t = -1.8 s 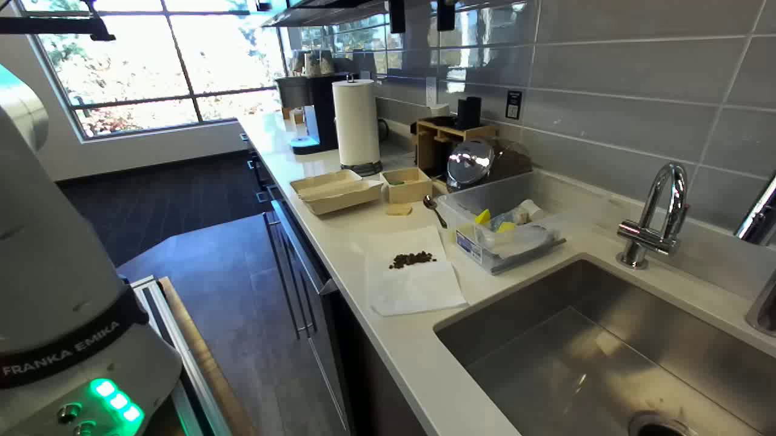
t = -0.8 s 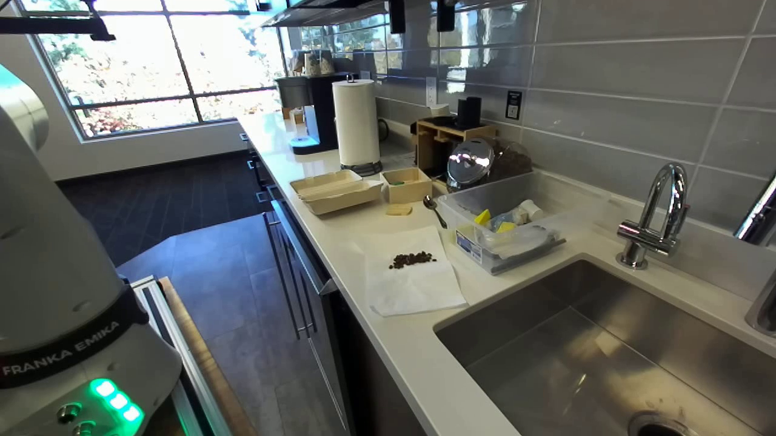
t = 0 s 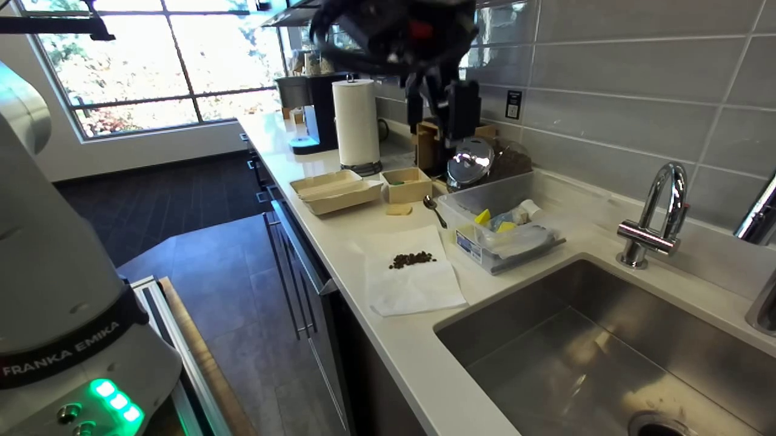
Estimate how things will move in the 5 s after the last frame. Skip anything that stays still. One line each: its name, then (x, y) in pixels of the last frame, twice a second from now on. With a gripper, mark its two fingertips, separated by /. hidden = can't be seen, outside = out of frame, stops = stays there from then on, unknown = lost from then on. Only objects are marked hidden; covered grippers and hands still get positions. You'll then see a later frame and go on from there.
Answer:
gripper: (447, 159)/(416, 127) (425, 244)/(407, 203) (427, 245)/(409, 204) (427, 272)/(414, 226) (410, 295)/(398, 248) (404, 309)/(392, 264) (415, 317)/(401, 273) (420, 321)/(405, 277) (416, 316)/(401, 274) (411, 308)/(395, 268) (411, 296)/(396, 257)

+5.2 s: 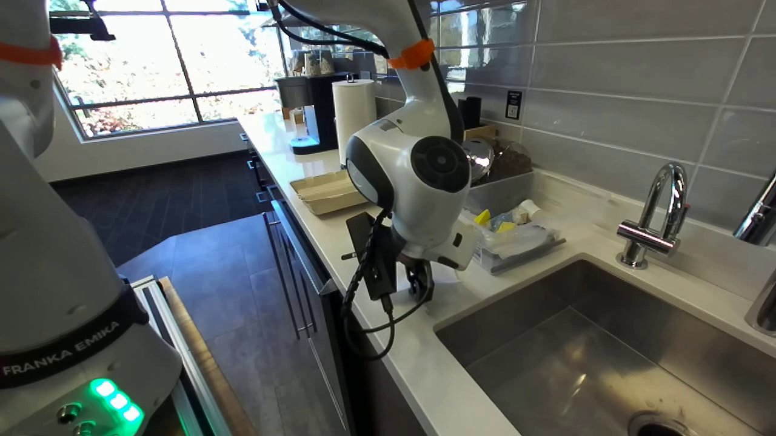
white paper napkin: (406, 256) (404, 248) (401, 243) (397, 238) (394, 234) (393, 226) (392, 219) stops
gripper: (413, 291)/(398, 253) (411, 283)/(394, 248) (416, 279)/(396, 248) (420, 267)/(400, 238) (415, 267)/(395, 241) (406, 257)/(387, 234) (407, 241)/(388, 219) (405, 231)/(386, 209) (391, 233)/(373, 211) (389, 229)/(371, 208) (398, 232)/(378, 213)

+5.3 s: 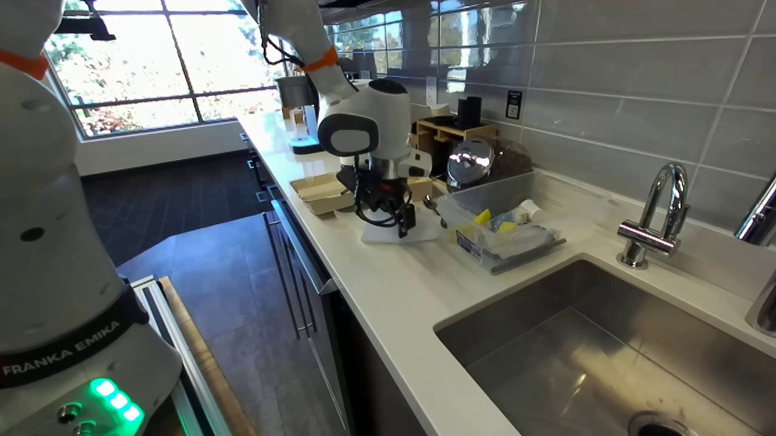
white paper napkin: (392, 216) (392, 216) (393, 216) (391, 215) (385, 210) (379, 205) stops
gripper: (402, 235)/(381, 217) (403, 243)/(383, 225) (398, 242)/(380, 222) (396, 244)/(379, 222) (388, 237)/(373, 213) (377, 229)/(362, 205) (377, 229)/(362, 207) (378, 229)/(360, 209) (378, 229)/(360, 209) (378, 228)/(360, 208) (386, 224)/(369, 205)

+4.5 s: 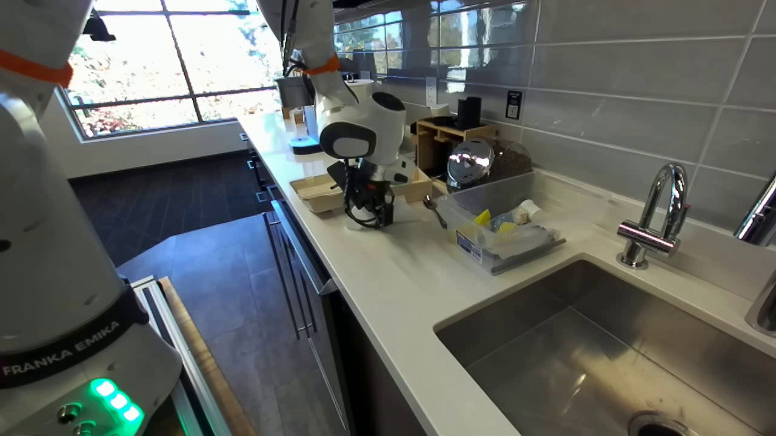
beige clamshell takeout container: (335, 190) (335, 190) (332, 189) (330, 187) (327, 187) (323, 188) (319, 187) (315, 183) (312, 184) stops
gripper: (378, 228)/(361, 208) (386, 223)/(369, 204) (383, 218)/(369, 201) (378, 212)/(363, 196) (386, 211)/(373, 198) (385, 212)/(373, 200) (383, 211)/(373, 201) stops

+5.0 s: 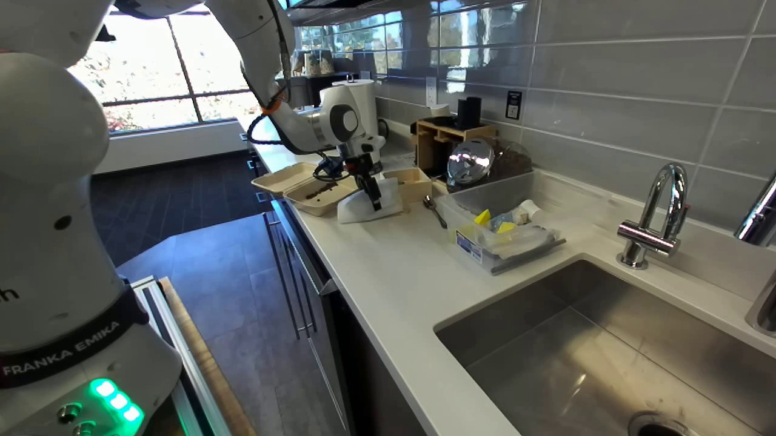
pile of coffee beans: (321, 190) (326, 189) (330, 188) (335, 190) (338, 191) hidden hidden hidden hidden hidden hidden
beige clamshell takeout container: (307, 187) (311, 185) (316, 183) stops
gripper: (379, 209)/(369, 201) (379, 208)/(371, 202) (380, 206)/(376, 202) (383, 206)/(378, 202) (383, 204)/(378, 200) (383, 209)/(380, 206) (378, 210)/(371, 206) (375, 206)/(366, 202) (372, 209)/(362, 205) (368, 209)/(357, 208) (365, 208)/(355, 207)

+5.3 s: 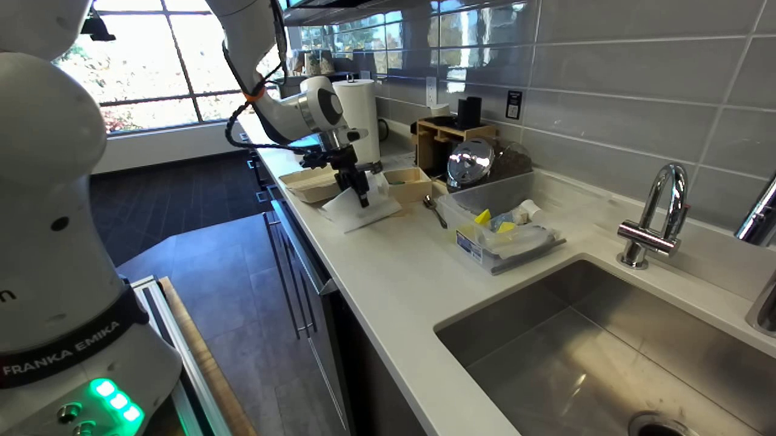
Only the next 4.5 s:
gripper: (367, 205)/(356, 204) (368, 209)/(359, 208) (370, 212)/(360, 210) (376, 208)/(367, 208) (380, 207)/(371, 210) (381, 207)/(371, 211) (380, 207)/(370, 211) (380, 210)/(370, 214) (379, 211)/(371, 215) (384, 212)/(377, 217)

